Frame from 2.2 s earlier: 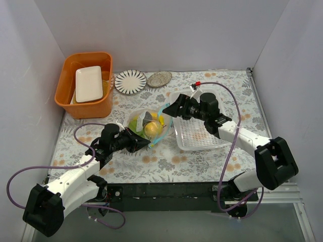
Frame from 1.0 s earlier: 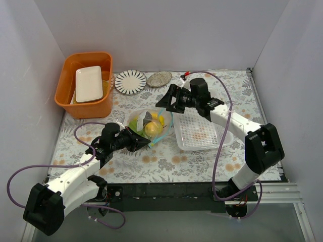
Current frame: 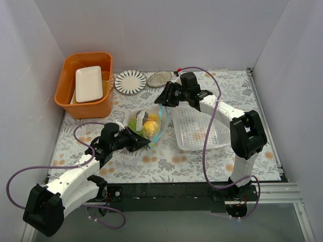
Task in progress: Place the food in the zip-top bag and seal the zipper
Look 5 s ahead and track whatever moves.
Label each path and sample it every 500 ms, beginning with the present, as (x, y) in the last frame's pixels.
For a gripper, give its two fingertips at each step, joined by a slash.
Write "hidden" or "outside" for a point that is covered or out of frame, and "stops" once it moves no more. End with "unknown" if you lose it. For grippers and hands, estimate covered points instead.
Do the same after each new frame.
robot's right gripper: (155, 102)/(159, 104) (161, 100)/(161, 100) (161, 97)/(161, 97) (155, 92)/(161, 95) (165, 98)/(174, 99) (161, 122)/(173, 125) (155, 125)/(167, 128) (154, 125)/(163, 128) (159, 125)/(159, 125) (157, 121)/(164, 125) (153, 134)/(160, 137)

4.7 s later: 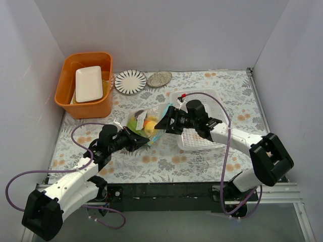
robot's left gripper: (149, 140)/(149, 139) (149, 139)/(149, 139) (148, 140)/(149, 140) (149, 139)/(149, 139) (148, 141)/(149, 140) (149, 142)/(150, 140) (150, 141)/(150, 140) (149, 140)/(149, 140) (149, 142)/(149, 141) (149, 145)/(149, 144) (148, 146)/(148, 146)
robot's right gripper: (155, 127)/(163, 131) (152, 137)/(157, 140) (150, 142)/(153, 144) (149, 142)/(151, 143) (151, 143)/(151, 143) (151, 141)/(151, 141) (151, 141)/(151, 141) (153, 140)/(153, 140) (153, 139)/(153, 139) (154, 138)/(154, 138) (155, 137)/(155, 137)

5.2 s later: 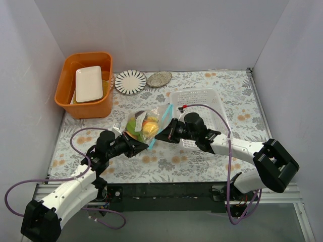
robot's left gripper: (148, 146)/(148, 145) (147, 146)/(148, 145) (147, 145)/(147, 144) (146, 146)/(146, 145) (144, 146)/(145, 146) (144, 146)/(144, 146) (144, 147)/(144, 146) (143, 148)/(143, 147) (141, 149)/(141, 149) (139, 153)/(143, 149) (133, 146)/(144, 138)
robot's right gripper: (156, 136)/(156, 136) (158, 134)/(158, 134) (161, 131)/(161, 131) (164, 128)/(164, 128) (165, 125)/(165, 125) (167, 123)/(167, 123) (172, 120)/(172, 120) (176, 117)/(176, 117) (178, 114)/(178, 114) (177, 106)/(181, 109) (182, 103)/(193, 105)

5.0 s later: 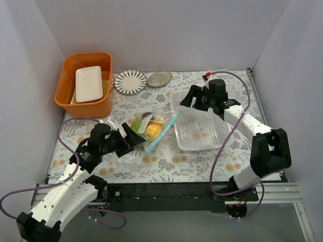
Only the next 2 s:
robot's left gripper: (133, 148)/(145, 139) (123, 121)/(140, 115) (117, 114)/(133, 108) (113, 116)/(129, 110) (112, 121)/(127, 116)
robot's right gripper: (181, 103)/(192, 106) (202, 106)/(218, 103) (222, 111)/(240, 111) (234, 122)/(250, 129) (236, 128)/(252, 135)

